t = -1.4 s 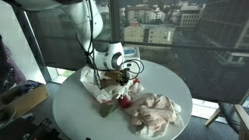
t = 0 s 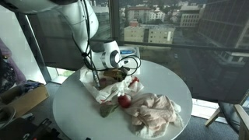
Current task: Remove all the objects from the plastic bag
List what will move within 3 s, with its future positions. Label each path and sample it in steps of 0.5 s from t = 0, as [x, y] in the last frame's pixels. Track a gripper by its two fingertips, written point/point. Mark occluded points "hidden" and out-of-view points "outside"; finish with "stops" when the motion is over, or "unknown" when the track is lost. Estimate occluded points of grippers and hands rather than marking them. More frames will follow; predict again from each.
small red strawberry: hidden hidden [109, 71] [118, 66] [134, 72] [144, 89] [154, 105]
gripper: [126, 85]/[121, 84] [118, 82]/[112, 81] [111, 73]/[106, 72] [117, 67]/[112, 65] [145, 73]/[140, 68] [159, 96]/[153, 90] [161, 106]/[154, 99]

